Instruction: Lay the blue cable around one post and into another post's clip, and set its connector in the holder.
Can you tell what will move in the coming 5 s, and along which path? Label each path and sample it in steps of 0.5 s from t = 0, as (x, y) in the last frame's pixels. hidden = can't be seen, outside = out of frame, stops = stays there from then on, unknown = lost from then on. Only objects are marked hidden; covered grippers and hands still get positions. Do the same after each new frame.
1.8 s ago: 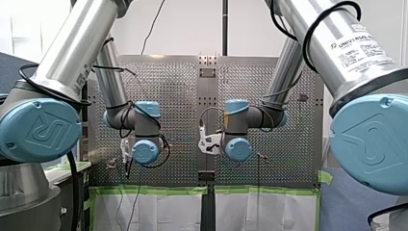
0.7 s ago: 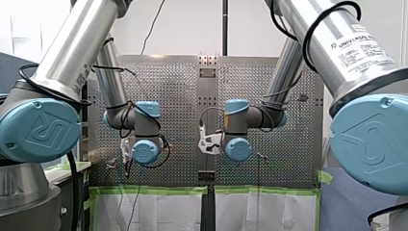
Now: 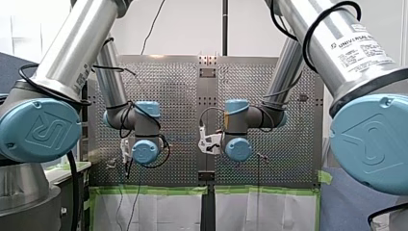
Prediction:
blue cable: (141, 174) (141, 174) (141, 174) (141, 175) (140, 177) (142, 175) (146, 165) (146, 154) (142, 145) (133, 139) (123, 133)
robot's left gripper: (160, 141) (160, 141) (160, 141) (160, 140) (160, 147) (160, 146) (161, 133) (161, 118) (156, 105) (147, 96) (138, 91)
robot's right gripper: (221, 137) (221, 137) (220, 140) (220, 142) (220, 142) (220, 142) (212, 126) (210, 101) (210, 88) (206, 81) (200, 81)

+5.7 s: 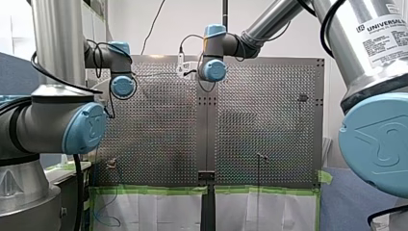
blue cable: (111, 124) (108, 114) (107, 106) (106, 104) (104, 103) (104, 106) (106, 109) (110, 111) (115, 112) (122, 112) (129, 112)
robot's left gripper: (118, 80) (115, 70) (114, 58) (114, 55) (106, 52) (109, 61) (111, 74) (114, 81) (119, 85) stops
robot's right gripper: (196, 72) (194, 67) (194, 63) (194, 55) (195, 54) (197, 62) (203, 70) (206, 80) (212, 89) (220, 101) (226, 110)

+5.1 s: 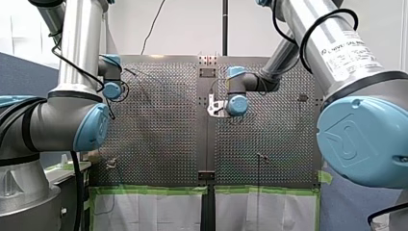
blue cable: (130, 112) (137, 113) (144, 113) (151, 114) (158, 115) (164, 117) (169, 119) (174, 121) (177, 123) stops
robot's left gripper: (119, 87) (123, 93) (125, 100) stops
robot's right gripper: (228, 112) (238, 120) (249, 129) (264, 137) (282, 153) (289, 166) (298, 171) (313, 180) (314, 199) (311, 193) (308, 182)

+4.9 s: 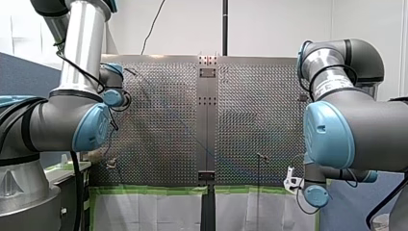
robot's left gripper: (124, 100) (124, 100) (122, 102) (117, 103) (118, 101) (120, 97) (121, 96) (116, 89) (108, 78) (107, 55) (115, 41)
robot's right gripper: (308, 184) (305, 166) stops

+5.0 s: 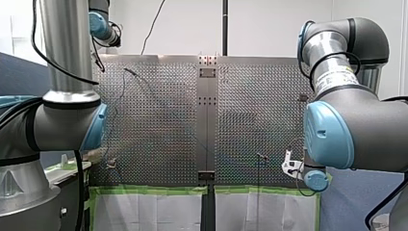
robot's left gripper: (115, 41) (125, 41) (128, 47) (125, 54) (123, 60) (122, 60) (121, 60) (120, 60) (124, 56) (136, 56) (150, 79)

